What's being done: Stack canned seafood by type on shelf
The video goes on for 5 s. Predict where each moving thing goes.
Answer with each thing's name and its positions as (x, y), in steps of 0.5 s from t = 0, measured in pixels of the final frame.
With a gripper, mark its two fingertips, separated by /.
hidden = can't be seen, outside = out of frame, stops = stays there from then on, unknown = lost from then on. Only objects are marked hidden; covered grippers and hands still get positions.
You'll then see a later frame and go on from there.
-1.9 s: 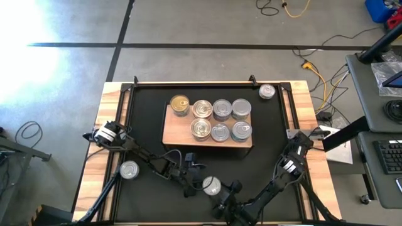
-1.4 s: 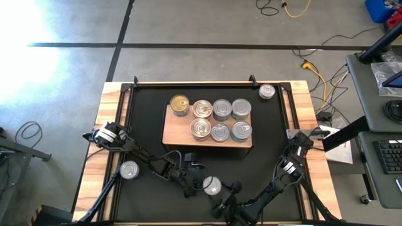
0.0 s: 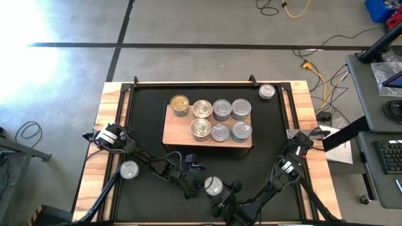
small silver can: (213, 186) (214, 186) (211, 187) (218, 164) (220, 145) (220, 138) (220, 133) (220, 130) (219, 131) stops
left gripper: (208, 181)/(203, 191) (208, 181)/(203, 192) (190, 173)/(180, 195) (185, 169)/(173, 191) (192, 149)/(183, 172) (200, 136)/(193, 158) (208, 125)/(202, 146) (215, 117)/(208, 136) (214, 118)/(207, 135) (213, 120)/(206, 135) (212, 123)/(207, 135)
right gripper: (208, 195)/(222, 183) (208, 195)/(222, 183) (205, 195)/(221, 183) (211, 172)/(227, 160) (212, 152)/(229, 141) (212, 145)/(229, 134) (213, 140)/(229, 129) (213, 137)/(228, 125) (212, 138)/(228, 126) stops

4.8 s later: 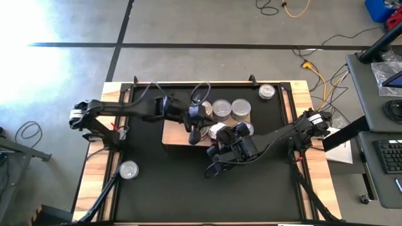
pale gold can: (200, 128) (198, 128) (196, 128) (195, 127) (191, 126) stops
left gripper: (212, 121)/(205, 134) (212, 127)/(209, 135) (211, 128)/(208, 136) (211, 128)/(207, 135) (210, 127)/(206, 135) (211, 128)/(207, 136) (210, 129)/(206, 136) (210, 129)/(205, 136) (213, 125)/(208, 133) (213, 122)/(208, 130) (197, 124)/(193, 131)
right gripper: (211, 139)/(226, 127) (211, 139)/(226, 127) (211, 139)/(226, 127) (212, 139)/(227, 127) (212, 139)/(227, 126) (212, 139)/(226, 125) (212, 139)/(224, 124) (212, 140)/(225, 123) (217, 142)/(229, 122) (227, 143)/(236, 122) (243, 141)/(249, 121)

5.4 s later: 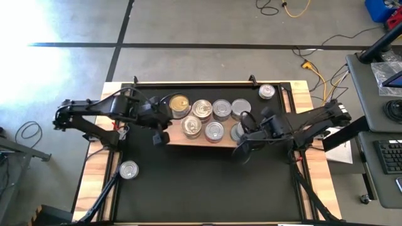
silver pull-tab can: (129, 170) (129, 170) (129, 170) (129, 170) (129, 170) (129, 170) (129, 170) hidden hidden hidden (160, 181)
pale gold can: (191, 126) (192, 126) (195, 126) (196, 127) (197, 127) (197, 127) stops
teal-sided silver can: (246, 129) (244, 130) (242, 131) stops
left gripper: (172, 122)/(170, 127) (185, 126)/(183, 130) (188, 129)/(186, 134) (180, 138)/(178, 143) (171, 148)/(170, 152) (190, 132)/(188, 136) (183, 136)/(182, 142) (154, 156)/(146, 165) (143, 169)/(134, 180) (154, 172)/(150, 186) (149, 175)/(155, 191)
right gripper: (240, 138)/(244, 126) (239, 137)/(240, 129) (242, 136)/(243, 129) (237, 137)/(238, 128) (231, 137)/(232, 128) (227, 137)/(235, 126) (232, 149)/(249, 127) (221, 159)/(243, 135) (211, 175)/(233, 151) (209, 193)/(227, 175) (209, 205)/(225, 191)

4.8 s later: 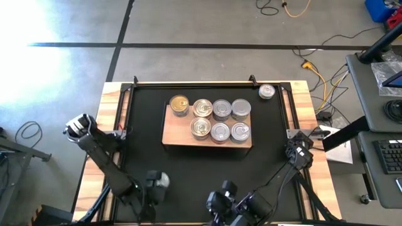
left gripper: (160, 173)/(160, 189) (136, 175)/(146, 191) (132, 174)/(143, 191) (141, 174)/(152, 191) (151, 176)/(162, 193) (155, 177)/(166, 193) (157, 179)/(168, 194) (156, 179)/(168, 194) (157, 180)/(168, 195) (154, 178)/(165, 193) (151, 166)/(160, 183)
right gripper: (208, 203)/(223, 190) (204, 203)/(219, 191) (193, 190)/(204, 183) (188, 179)/(196, 174) (188, 176)/(194, 171) (184, 176)/(189, 169) (179, 180)/(183, 173) (176, 182)/(179, 175) (175, 182)/(177, 175) (177, 180)/(180, 173) (179, 171)/(184, 159)

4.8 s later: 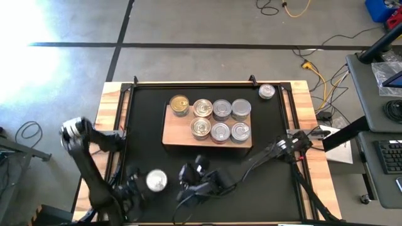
silver pull-tab can: (156, 181) (164, 160) (171, 140) (176, 134) (175, 133) stops
left gripper: (147, 175)/(158, 191) (157, 153)/(164, 170) (166, 132)/(170, 150) (173, 125)/(174, 143) (172, 124)/(173, 143) stops
right gripper: (179, 177)/(183, 168) (178, 162)/(184, 145) (177, 146)/(184, 122) (180, 135)/(183, 103) (183, 139)/(180, 104) (183, 140)/(179, 106) (184, 141)/(178, 108) (185, 142)/(177, 110) stops

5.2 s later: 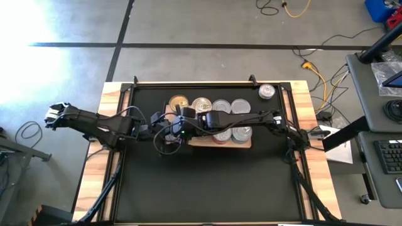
left gripper: (170, 123)/(171, 141) (172, 124)/(173, 142) (172, 125)/(173, 144) (172, 125)/(173, 144) (173, 126)/(174, 145) (174, 126)/(175, 145) (175, 126)/(176, 145) stops
right gripper: (184, 144)/(178, 112) (171, 150)/(188, 121) (188, 157)/(215, 148) (198, 165)/(216, 159) (194, 160)/(208, 154) (188, 152)/(199, 147) (182, 144)/(191, 139) (183, 144)/(191, 139) (184, 144)/(191, 138) (185, 144)/(192, 138) (183, 146)/(192, 137)

